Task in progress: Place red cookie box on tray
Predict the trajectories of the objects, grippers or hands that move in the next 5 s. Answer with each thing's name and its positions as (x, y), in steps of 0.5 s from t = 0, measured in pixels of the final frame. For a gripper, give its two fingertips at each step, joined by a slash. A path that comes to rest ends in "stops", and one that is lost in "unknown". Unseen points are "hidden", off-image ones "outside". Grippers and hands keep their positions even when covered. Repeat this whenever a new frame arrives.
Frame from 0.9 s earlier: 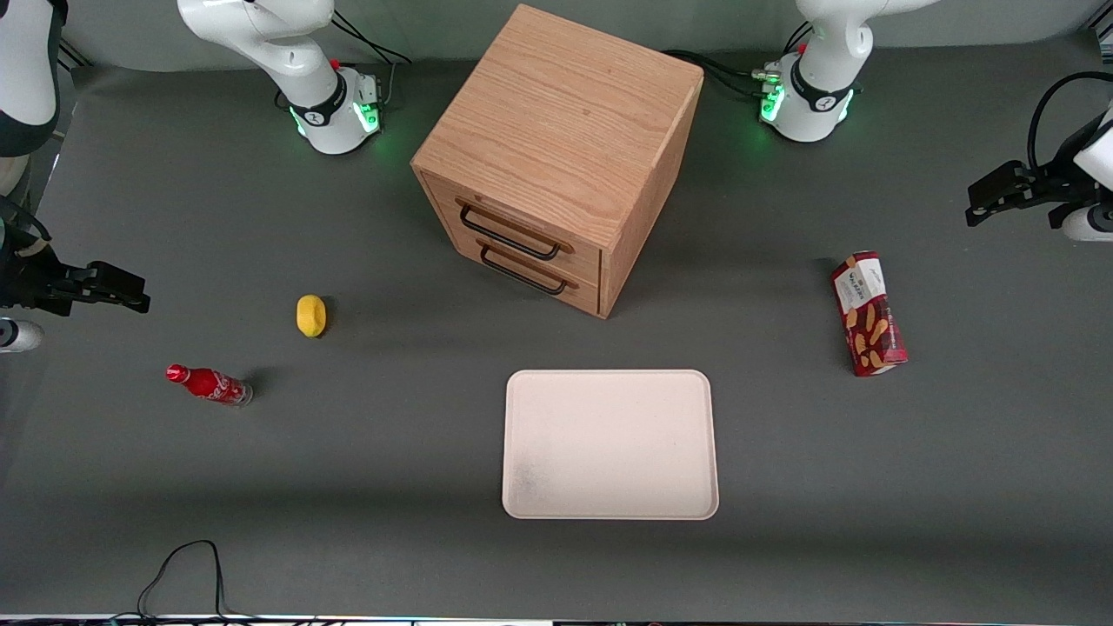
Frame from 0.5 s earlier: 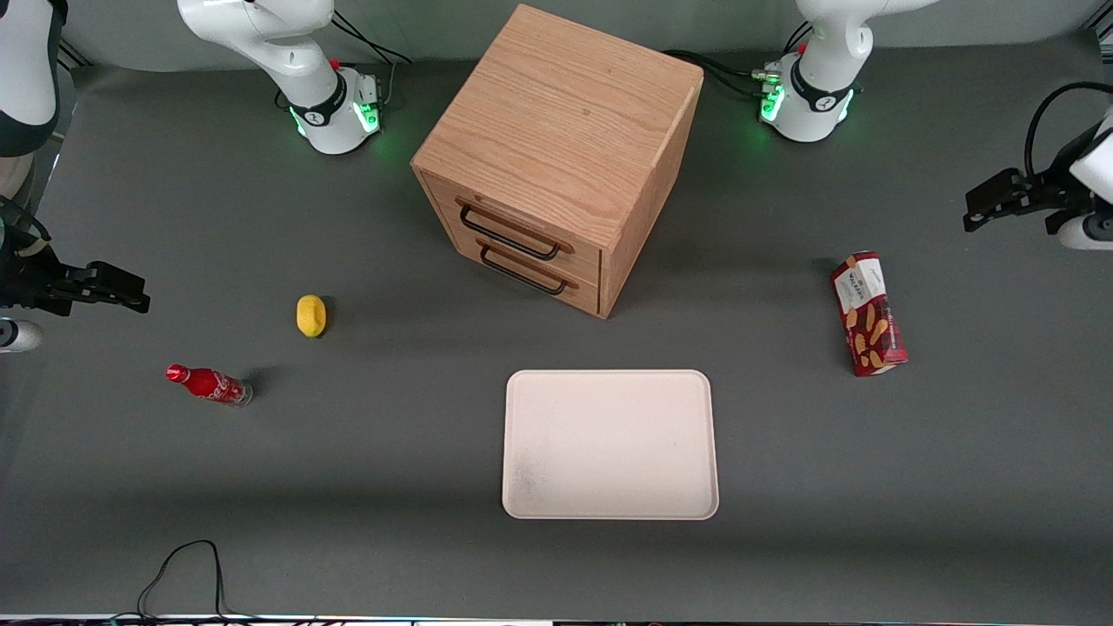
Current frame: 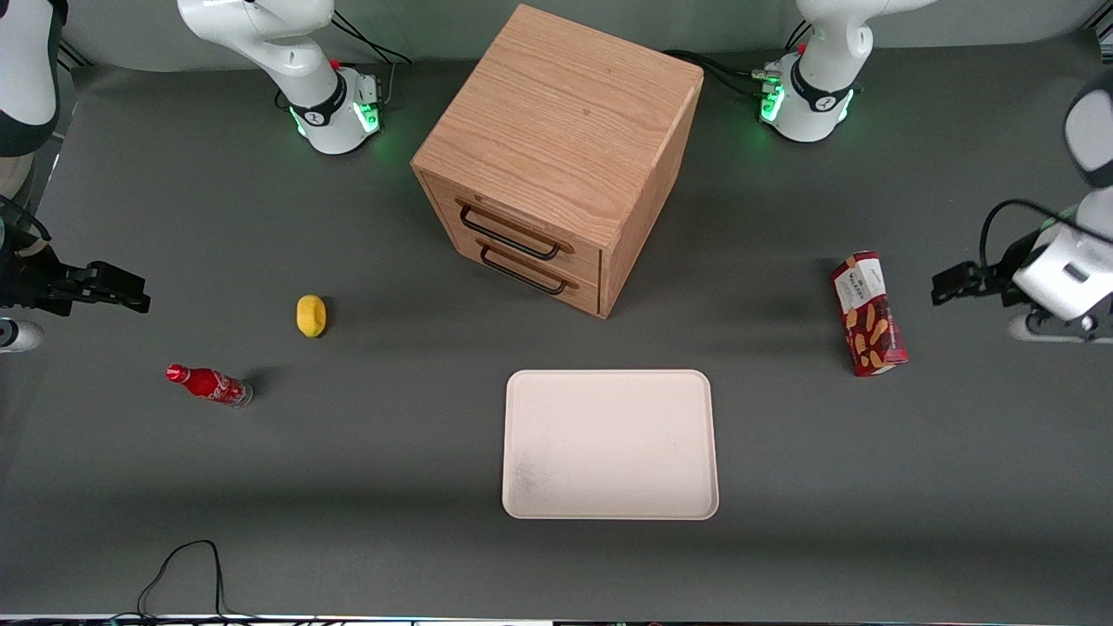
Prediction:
red cookie box: (869, 315) (869, 315) (869, 315) (871, 315) (874, 315) (904, 315) (937, 315) (809, 363) (727, 412) (699, 428) (696, 429)
gripper: (936, 299)/(1000, 301) (897, 339)/(952, 340) (864, 333)/(913, 333) (852, 313)/(894, 314) (870, 313)/(878, 313) (912, 311)/(914, 311) (941, 312)/(943, 312) (808, 358)/(810, 358) (727, 414)/(729, 414) (690, 427)/(691, 426) (685, 438)/(713, 435)

